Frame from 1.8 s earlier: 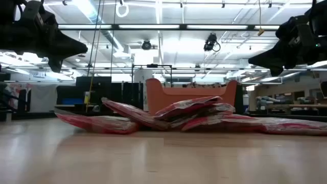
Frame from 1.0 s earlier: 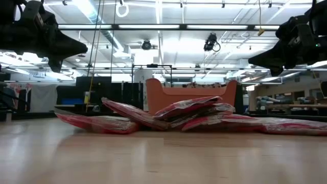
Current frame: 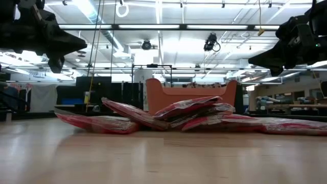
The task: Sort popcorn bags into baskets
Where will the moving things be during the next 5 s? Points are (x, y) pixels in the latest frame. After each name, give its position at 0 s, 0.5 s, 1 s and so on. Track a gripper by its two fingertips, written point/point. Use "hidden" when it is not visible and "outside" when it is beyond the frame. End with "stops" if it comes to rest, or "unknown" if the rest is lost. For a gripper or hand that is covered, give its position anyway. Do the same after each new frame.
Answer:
red popcorn bag: (135, 114) (135, 114) (135, 114) (135, 114) (135, 114) (135, 114) (135, 114) (143, 110) (158, 99) (172, 88) (187, 77)
red popcorn bag: (98, 123) (98, 123) (98, 123) (98, 123) (98, 123) (98, 123) (98, 123) (98, 124) (95, 124) (92, 124) (89, 124)
red popcorn bag: (187, 107) (187, 107) (187, 107) (187, 107) (187, 107) (187, 107) (187, 107) (190, 106) (180, 109) (170, 112) (160, 116)
red popcorn bag: (202, 114) (202, 114) (202, 114) (202, 114) (202, 114) (202, 114) (202, 114) (202, 114) (200, 115) (197, 115) (195, 115)
robot's left gripper: (86, 46)/(86, 44) (83, 42)/(82, 39) (84, 28)/(82, 25) (104, 66)/(103, 65) (123, 95)/(117, 99) (124, 95)/(114, 103) (131, 105)/(117, 117) (139, 97)/(135, 101) (135, 57)/(135, 57) (171, 32)/(171, 32) (177, 77)/(177, 77)

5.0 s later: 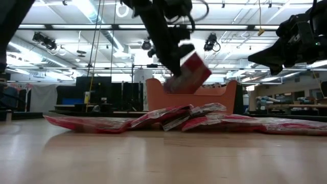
red popcorn bag: (89, 124) (89, 124) (89, 124) (89, 124) (89, 124) (89, 124) (89, 124) (90, 124) (90, 124) (106, 93) (159, 46)
red popcorn bag: (160, 116) (160, 116) (160, 116) (160, 116) (160, 116) (160, 116) (161, 115) (162, 115) (163, 114) (164, 115) (147, 119)
robot's left gripper: (177, 77)/(177, 77) (165, 84)/(166, 84) (181, 76)/(182, 78) (88, 97)/(79, 97) (79, 100)/(66, 107) (80, 94)/(65, 102) (90, 96)/(73, 104) (92, 118)/(76, 125) (91, 122)/(81, 127) (98, 96)/(97, 96) (155, 35)/(155, 35)

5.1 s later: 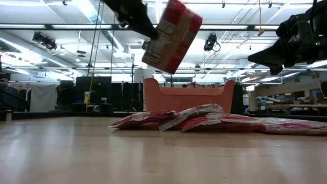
red popcorn bag: (143, 120) (136, 121) (128, 122) (123, 123) (123, 123) (125, 122) (127, 122) (132, 106) (158, 60) (179, 44) (184, 63)
red popcorn bag: (191, 116) (189, 116) (188, 116) (188, 117) (188, 116) (189, 116) (191, 115) (188, 116) (176, 118) (172, 119) (172, 119)
robot's left gripper: (159, 38)/(159, 38) (180, 68)/(181, 68) (171, 88)/(172, 88) (183, 87)/(184, 88) (138, 99)/(130, 102) (113, 111)/(97, 118) (123, 119)/(110, 126) (110, 121)/(110, 121) (126, 64)/(126, 64) (165, 45)/(165, 45) (169, 67)/(169, 66)

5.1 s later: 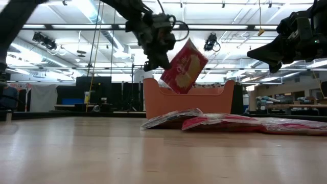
red popcorn bag: (184, 68) (186, 85) (186, 93) hidden hidden hidden hidden hidden hidden hidden hidden
red popcorn bag: (172, 119) (172, 119) (172, 119) (172, 119) (172, 119) (172, 119) (172, 119) (172, 119) (169, 116) (163, 104) (184, 64)
robot's left gripper: (168, 70)/(168, 70) (164, 87)/(165, 87) (167, 91)/(168, 89) (173, 91)/(172, 91) (183, 85)/(177, 86) (176, 101)/(172, 109) (179, 102)/(181, 115) (176, 101)/(178, 114) (169, 117)/(170, 128) (164, 102)/(164, 103) (176, 14)/(176, 13)

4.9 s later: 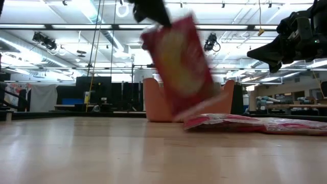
red popcorn bag: (181, 67) (194, 50) (202, 68) (193, 93) hidden hidden hidden hidden hidden hidden hidden
robot's left gripper: (172, 28)/(172, 28) (189, 20)/(189, 20) (197, 48)/(197, 48) (173, 84)/(174, 83) (164, 73)/(165, 72) (160, 57)/(161, 56) (159, 46)/(160, 44) (143, 40)/(143, 38) (128, 38)/(127, 35) (125, 35)/(123, 31) (125, 36)/(124, 33)
robot's right gripper: (247, 54)/(246, 55) (246, 41)/(246, 42) (247, 36)/(247, 36) (250, 36)/(250, 38) (255, 37)/(254, 38) (248, 35)/(248, 36) (224, 51)/(224, 52) (203, 61)/(203, 61) (203, 73)/(200, 73) (215, 63)/(211, 66) (208, 67)/(202, 69)

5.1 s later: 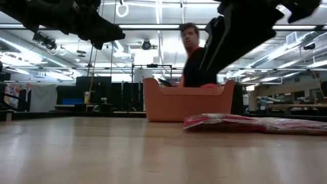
red popcorn bag: (225, 124) (225, 124) (225, 123) (225, 117) (217, 97) (212, 78) (207, 75) (202, 76) (197, 77) (192, 78) (192, 79)
red popcorn bag: (225, 120) (225, 120) (225, 120) (220, 114) (208, 94) (206, 75) (202, 71) (198, 72) (192, 72) (187, 72) (185, 73)
robot's left gripper: (125, 37)/(123, 33) (124, 38)/(123, 35) (124, 40)/(122, 37) (124, 41)/(122, 38) (123, 41)/(122, 38) (123, 44)/(121, 41) (134, 43)/(132, 40) (156, 56)/(153, 53) (172, 69)/(171, 66) (172, 69)/(172, 68) (172, 70)/(172, 70)
robot's right gripper: (208, 73)/(201, 73) (207, 103)/(193, 91) (227, 124)/(216, 109) (223, 117)/(222, 116) (215, 76)/(215, 75) (209, 41)/(208, 41) (204, 36)/(204, 36) (200, 38)/(200, 38) (196, 40)/(196, 39) (190, 39)/(190, 39) (196, 41)/(195, 40)

